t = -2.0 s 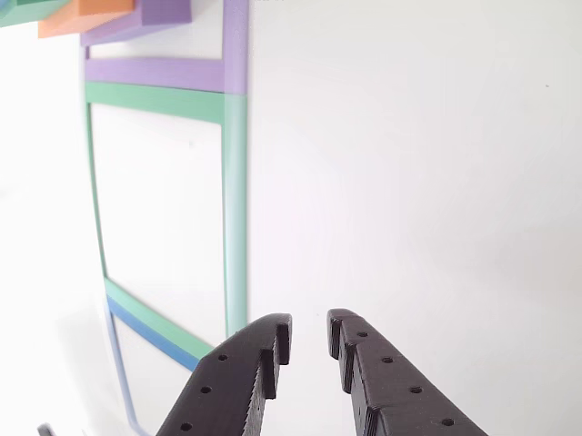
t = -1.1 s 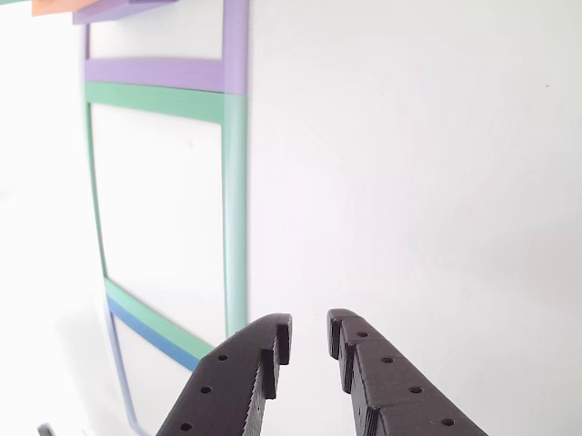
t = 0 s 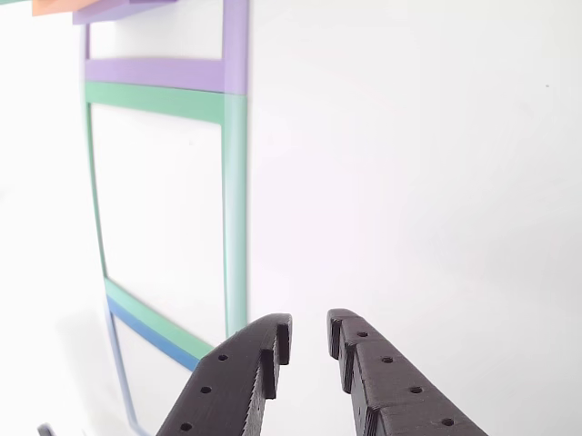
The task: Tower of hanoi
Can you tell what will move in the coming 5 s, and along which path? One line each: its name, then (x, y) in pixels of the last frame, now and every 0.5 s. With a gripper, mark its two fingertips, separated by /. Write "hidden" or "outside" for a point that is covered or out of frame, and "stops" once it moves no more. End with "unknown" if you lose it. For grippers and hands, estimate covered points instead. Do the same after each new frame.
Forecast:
small blue cube: hidden hidden hidden hidden (503, 96) (475, 156) (421, 231) (339, 206) (263, 200) (212, 271) (216, 309)
green cube: (9, 0) (9, 0) hidden hidden (505, 121) (474, 176) (418, 247) (337, 229) (264, 231) (217, 309) (221, 353)
orange cube: (64, 2) (65, 1) hidden hidden (504, 140) (471, 192) (412, 260) (332, 247) (261, 253) (218, 339) (222, 385)
large purple cube: (123, 4) (125, 3) (134, 0) (270, 56) (437, 127) (469, 206) (407, 271) (330, 261) (260, 272) (222, 363) (226, 409)
black two-finger gripper: (285, 318)/(335, 313) (285, 318)/(335, 313) (285, 318)/(335, 313) (285, 318)/(335, 313) (285, 318)/(335, 313) (285, 318)/(335, 313) (269, 318)/(335, 313) (190, 318)/(335, 313) (123, 318)/(335, 313) (102, 321)/(335, 313) (97, 322)/(335, 313)

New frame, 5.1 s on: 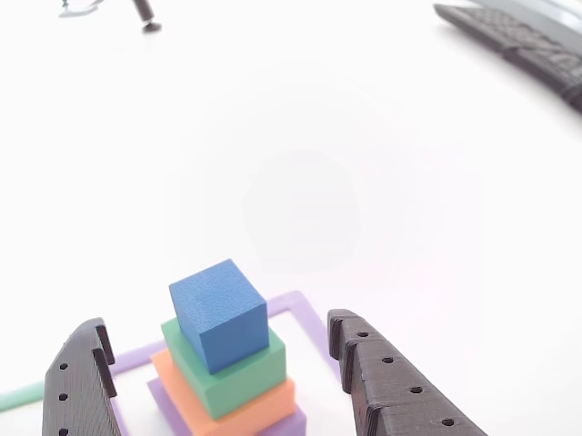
small blue cube: (220, 315) (230, 331) (244, 348) (261, 362) (280, 361) (286, 355) stops
green cube: (225, 360) (234, 381) (247, 401) (263, 416) (285, 417) (290, 418) (296, 419) (311, 395) (385, 248) (434, 225) (498, 233)
orange cube: (225, 392) (232, 413) (240, 426) (249, 434) (266, 434) (279, 434) (288, 434) (308, 401) (379, 256) (424, 236) (481, 250)
large purple cube: (228, 416) (233, 430) (237, 434) (245, 434) (259, 434) hidden hidden (306, 402) (376, 263) (418, 243) (469, 262)
black two-finger gripper: (97, 322)/(335, 313) (97, 322)/(335, 313) (97, 322)/(335, 313) (109, 320)/(335, 313) (170, 315)/(335, 313) (231, 314)/(336, 313) stops

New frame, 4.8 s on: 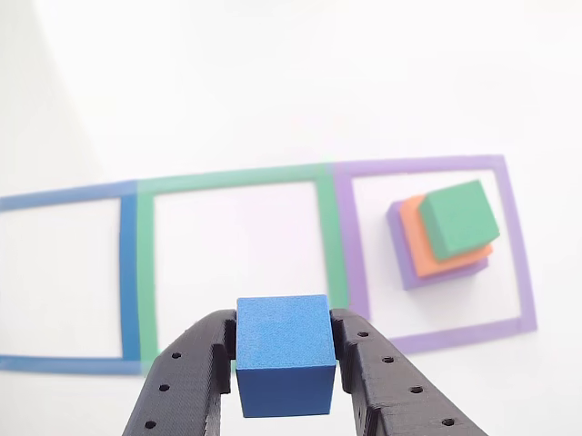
small blue cube: (286, 355) (286, 355) (286, 355) (286, 355) (285, 355) (268, 385) (201, 322) (157, 273) (145, 246) (100, 276) (36, 358)
green cube: (459, 220) (557, 253) (577, 252) hidden hidden hidden hidden (399, 196) (322, 170) (268, 183) (223, 234)
orange cube: (447, 233) (534, 275) (562, 300) (577, 265) hidden (576, 300) (475, 255) (387, 217) (318, 187) (270, 202) (230, 262)
large purple cube: (437, 241) (516, 294) (546, 327) (567, 327) (575, 322) (564, 363) (465, 288) (381, 231) (318, 199) (273, 214) (237, 279)
black two-finger gripper: (231, 314)/(336, 313) (231, 314)/(336, 313) (231, 314)/(336, 313) (231, 314)/(336, 313) (231, 314)/(336, 313) (147, 315)/(335, 313) (233, 317)/(335, 313) (284, 318)/(335, 313) (284, 318)/(335, 313) (214, 317)/(335, 313) (121, 319)/(335, 313)

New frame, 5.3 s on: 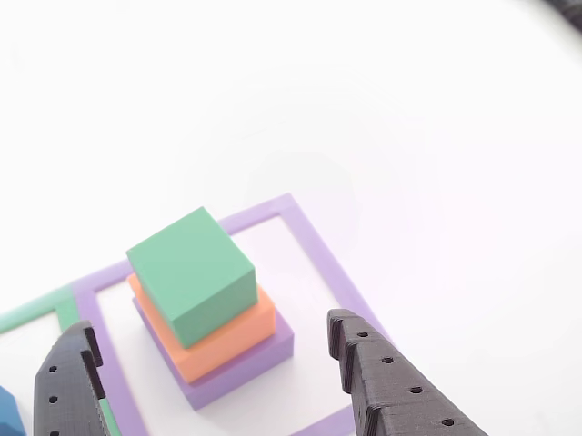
small blue cube: (0, 420) hidden hidden hidden hidden hidden hidden (79, 402) (153, 336) (276, 226) (386, 198)
green cube: (193, 276) (193, 325) (197, 359) (222, 357) (245, 345) (254, 344) (259, 336) (264, 328) stops
orange cube: (202, 311) (204, 365) (208, 399) (231, 397) (251, 381) (261, 381) hidden hidden hidden (459, 208) (535, 231)
large purple cube: (214, 336) (216, 391) (221, 423) (242, 421) (258, 410) (266, 406) (268, 385) (270, 363) (331, 308) (432, 231) (527, 236)
black two-finger gripper: (85, 324)/(335, 313) (44, 332)/(335, 313) (44, 332)/(335, 313) (51, 330)/(335, 313) (85, 325)/(335, 313) (158, 315)/(335, 313) (172, 315)/(336, 313) (186, 314)/(337, 313) (192, 314)/(337, 313) stops

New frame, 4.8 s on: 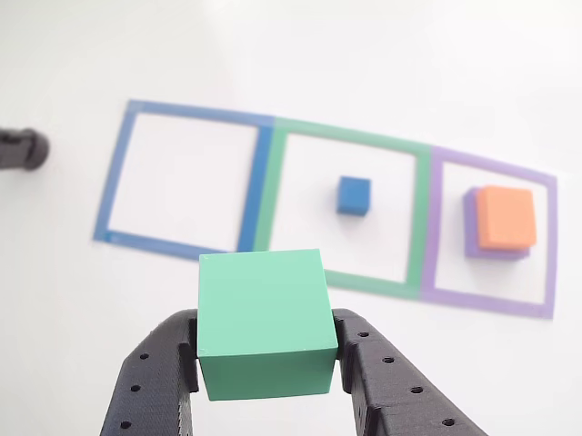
small blue cube: (353, 196) (436, 200) (530, 293) hidden hidden hidden hidden (478, 345) (361, 220) (270, 174) (213, 195)
green cube: (266, 324) (266, 324) (266, 324) (266, 323) (266, 321) (266, 320) (248, 335) (200, 299) (139, 206) (77, 198) hidden
orange cube: (505, 218) (580, 251) hidden hidden hidden hidden hidden hidden (542, 239) (457, 162) (445, 159)
large purple cube: (497, 224) (571, 254) hidden hidden hidden hidden hidden hidden (531, 246) (449, 173) (436, 177)
black two-finger gripper: (192, 314)/(337, 313) (192, 314)/(337, 313) (192, 314)/(337, 313) (192, 314)/(337, 313) (192, 314)/(337, 313) (192, 314)/(337, 313) (175, 315)/(335, 313) (238, 316)/(335, 313) (268, 317)/(335, 313) (229, 314)/(335, 313) (167, 316)/(335, 313)

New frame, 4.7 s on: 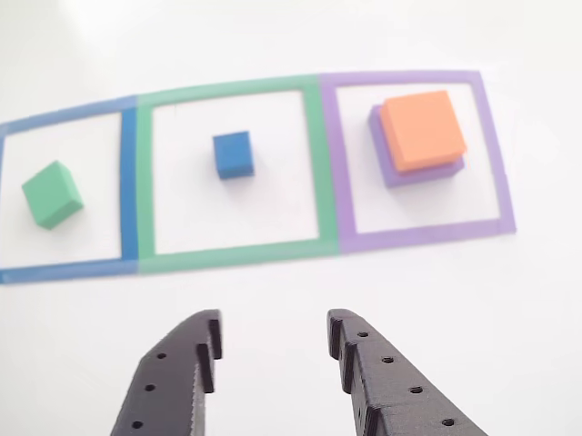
small blue cube: (234, 155) (200, 221) (183, 296) (203, 332) (239, 336) (273, 338) (279, 337) (286, 337) stops
green cube: (53, 194) hidden hidden hidden hidden hidden hidden (0, 404) (82, 266) (146, 183) (184, 181)
orange cube: (423, 132) (460, 176) (497, 235) (546, 268) (573, 266) (580, 254) (577, 302) (573, 350) (507, 246) (488, 199) (539, 239)
large purple cube: (416, 144) (448, 198) (481, 266) (523, 306) (554, 313) (573, 313) (563, 343) (553, 372) (494, 259) (480, 206) (530, 243)
black two-finger gripper: (214, 313)/(335, 313) (135, 319)/(335, 313) (104, 321)/(335, 313) (104, 321)/(335, 313) (118, 319)/(335, 313) (141, 316)/(335, 313) (186, 315)/(336, 313) (230, 314)/(337, 313) stops

